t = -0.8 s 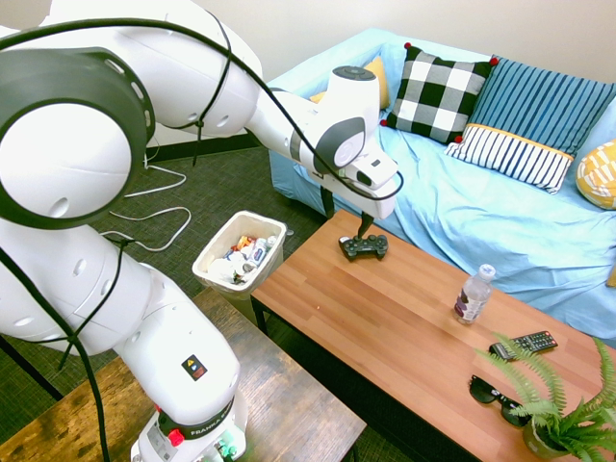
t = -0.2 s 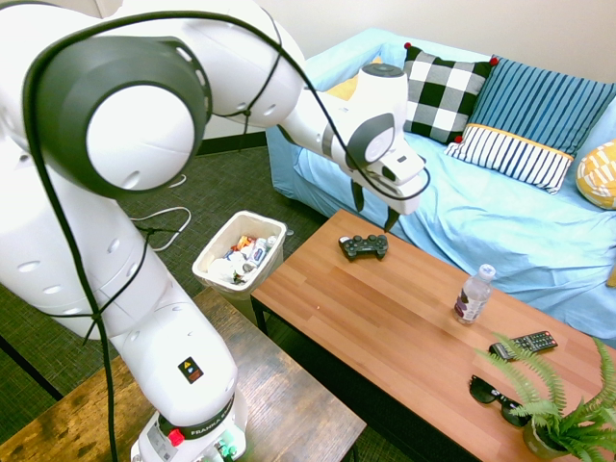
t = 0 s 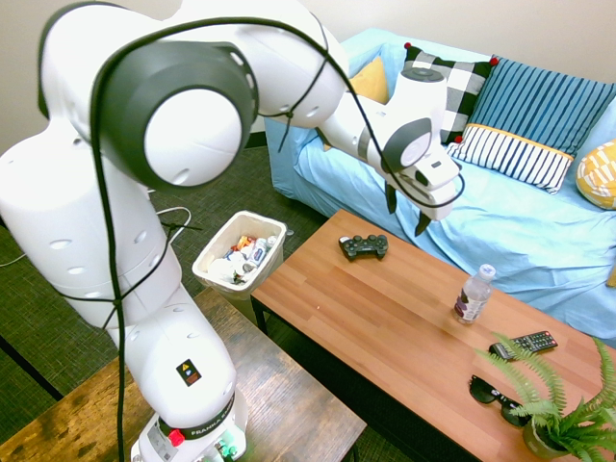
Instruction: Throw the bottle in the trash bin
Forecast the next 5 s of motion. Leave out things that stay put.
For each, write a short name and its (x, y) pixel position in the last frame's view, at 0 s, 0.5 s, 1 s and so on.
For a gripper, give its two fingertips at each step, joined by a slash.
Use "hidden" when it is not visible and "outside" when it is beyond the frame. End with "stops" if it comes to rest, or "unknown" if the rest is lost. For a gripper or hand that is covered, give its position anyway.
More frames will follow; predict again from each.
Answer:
clear plastic bottle: (474, 295) (474, 295) (474, 295) (474, 295) (474, 295) (474, 295) (458, 240) (398, 170) (319, 172) (263, 196) (246, 228)
robot gripper: (392, 214)/(416, 236) (422, 232)/(444, 255) (452, 250)/(471, 275) (473, 264)/(489, 289) (474, 269)/(488, 292) (474, 273)/(483, 287) (455, 218)/(464, 229) (389, 149)/(398, 157) (304, 152)/(313, 158) (243, 180)/(253, 183) (229, 212)/(238, 213)

